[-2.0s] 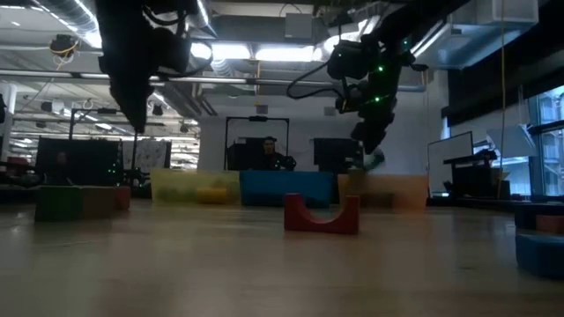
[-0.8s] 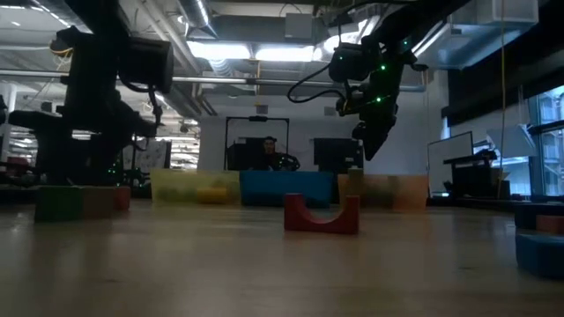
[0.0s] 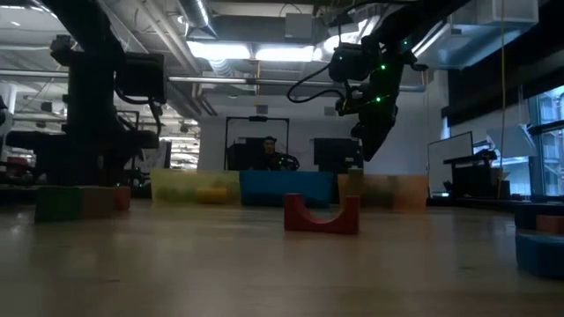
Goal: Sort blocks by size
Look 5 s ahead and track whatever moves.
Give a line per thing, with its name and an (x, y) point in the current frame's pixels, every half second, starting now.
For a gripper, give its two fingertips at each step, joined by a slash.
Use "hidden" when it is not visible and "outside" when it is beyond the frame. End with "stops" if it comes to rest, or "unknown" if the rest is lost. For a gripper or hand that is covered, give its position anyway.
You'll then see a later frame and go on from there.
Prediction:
olive yellow cube: hidden hidden hidden hidden (249, 101) (295, 119) (353, 142) (360, 151) (388, 190) (393, 198) (393, 198)
robot's left gripper: (73, 201)/(106, 200) (79, 199)/(103, 199) (71, 208)/(76, 208) (121, 177)/(125, 175) (240, 107)/(241, 103) (311, 119)/(314, 116) (356, 136)/(359, 134) (357, 142)/(366, 137) (358, 140)/(369, 132) (316, 109)/(324, 102) (255, 97)/(262, 90)
robot's right gripper: (368, 161)/(373, 153) (367, 161)/(373, 154) (367, 161)/(373, 154) (368, 150)/(373, 143) (363, 108)/(369, 109) (358, 78)/(360, 83) (380, 45)/(378, 55) (384, 39)/(381, 49) (384, 39)/(381, 50) (389, 48)/(384, 62) (376, 74)/(369, 94)

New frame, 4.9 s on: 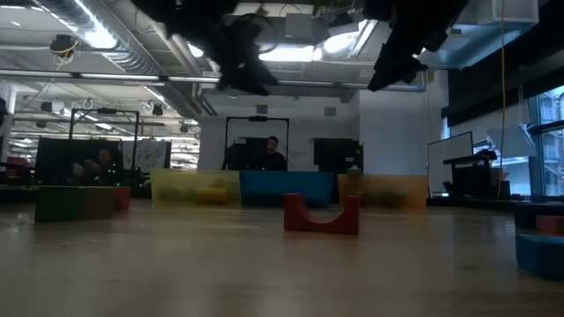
red arch block: (322, 215) (322, 215) (322, 215) (322, 214) (324, 210) (337, 169) (363, 139) (379, 167) (383, 188) stops
robot's left gripper: (270, 94)/(277, 87) (237, 114)/(243, 107) (238, 119)/(242, 111) (239, 116)/(243, 107) (239, 116)/(243, 107) (239, 116)/(243, 108) (238, 117)/(243, 107) (239, 114)/(243, 103) stops
robot's right gripper: (378, 70)/(373, 89) (358, 116)/(352, 133) (346, 178)/(347, 178) (352, 215)/(352, 207) (344, 222)/(346, 215) (353, 173)/(355, 168) (374, 135)/(376, 127) (392, 157)/(395, 148) (399, 148)/(403, 139) (395, 82)/(396, 89) (489, 36)/(465, 71)

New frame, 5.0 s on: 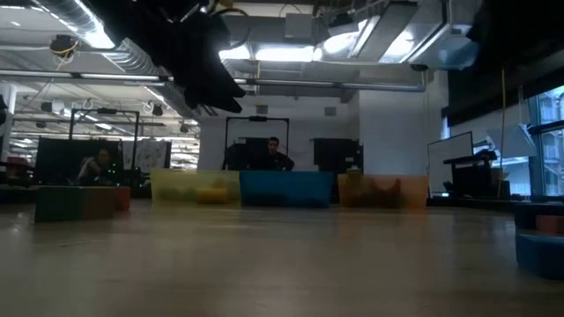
long light blue block: (546, 255) (546, 255) (544, 255) (526, 240) (377, 142) (309, 131) (280, 137) hidden hidden hidden hidden
robot's left gripper: (240, 111)/(242, 101) (242, 102)/(245, 91) (244, 99)/(247, 86) (244, 99)/(247, 86) (243, 92)/(246, 78) (222, 53)/(221, 36) (156, 105)/(158, 90) (117, 143)/(126, 136) (108, 163)/(119, 162) (111, 190)/(123, 192) (112, 193)/(125, 195)
robot's right gripper: (498, 40)/(471, 75) outside outside outside/(535, 236) (366, 134)/(362, 126) (298, 136)/(298, 129) (277, 150)/(280, 148) (278, 161)/(282, 157) stops

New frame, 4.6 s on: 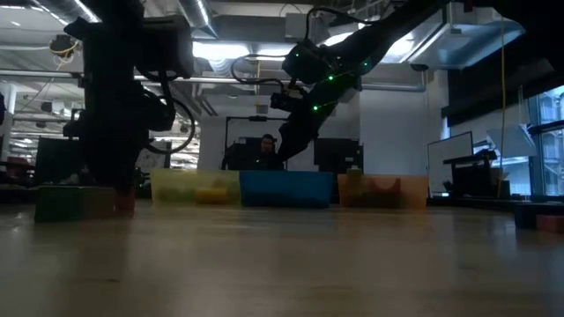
red-orange cube: (122, 199) (119, 199) (117, 199) (111, 187) (258, 133) (344, 123) (370, 138) (360, 161) (355, 179) stops
robot's left gripper: (110, 191)/(123, 194) (113, 194)/(125, 197) (109, 210)/(121, 213) (126, 201)/(135, 201) (267, 136)/(274, 127) (347, 117)/(354, 110) (373, 128)/(381, 124) (362, 153)/(372, 149) (365, 138)/(378, 128) (360, 126)/(370, 119) (330, 114)/(338, 106)
robot's right gripper: (277, 163)/(284, 157) (277, 163)/(284, 157) (281, 158)/(287, 152) (309, 101)/(314, 98) (355, 51)/(358, 56) (389, 2)/(384, 26) outside outside (450, 6)/(436, 32) (510, 100)/(488, 110) (545, 164)/(515, 166)

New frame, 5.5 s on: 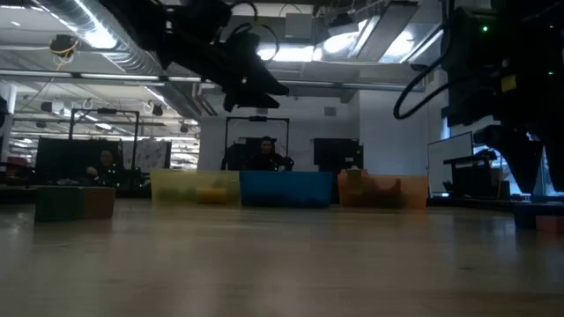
long yellow block: hidden hidden hidden hidden (427, 160) (330, 113) hidden hidden hidden hidden hidden
robot's left gripper: (280, 107)/(287, 97) (270, 103)/(276, 91) (278, 88)/(282, 73) (278, 72)/(280, 54) (266, 61)/(268, 44) (266, 60)/(268, 42) (266, 53)/(267, 32) (267, 51)/(266, 33) (249, 80)/(249, 66) (222, 107)/(219, 93) (217, 111)/(215, 98)
robot's right gripper: (562, 190)/(530, 192) outside/(528, 189) (562, 207)/(525, 201) (562, 224)/(541, 218) (434, 167)/(427, 165) (313, 128)/(313, 126) (309, 154)/(311, 152) (343, 99)/(343, 98) (455, 111)/(448, 121) (543, 167)/(531, 175) (556, 206)/(540, 205)

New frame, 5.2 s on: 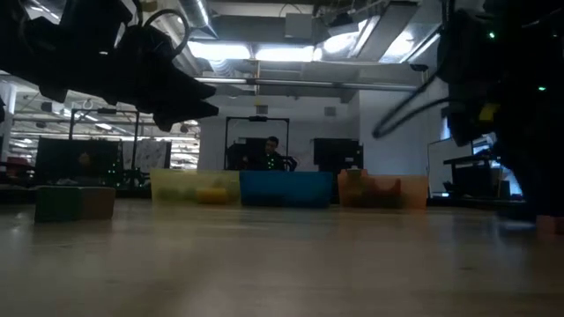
dark blue block: (530, 213) (525, 220) (420, 173) (337, 136) hidden hidden hidden hidden hidden hidden hidden
robot's left gripper: (218, 111)/(215, 97) (218, 111)/(215, 97) (218, 110)/(215, 96) (219, 106)/(216, 91) (219, 106)/(216, 90) (218, 104)/(215, 89) (218, 104)/(215, 89) (216, 98)/(210, 83) (215, 92)/(206, 76) stops
robot's right gripper: (560, 217)/(542, 213) (552, 232)/(534, 224) (493, 215)/(488, 214) (323, 135)/(327, 136) (316, 140)/(320, 141) (316, 108)/(318, 114) (353, 38)/(348, 56) (389, 42)/(375, 87) outside/(552, 163) outside outside

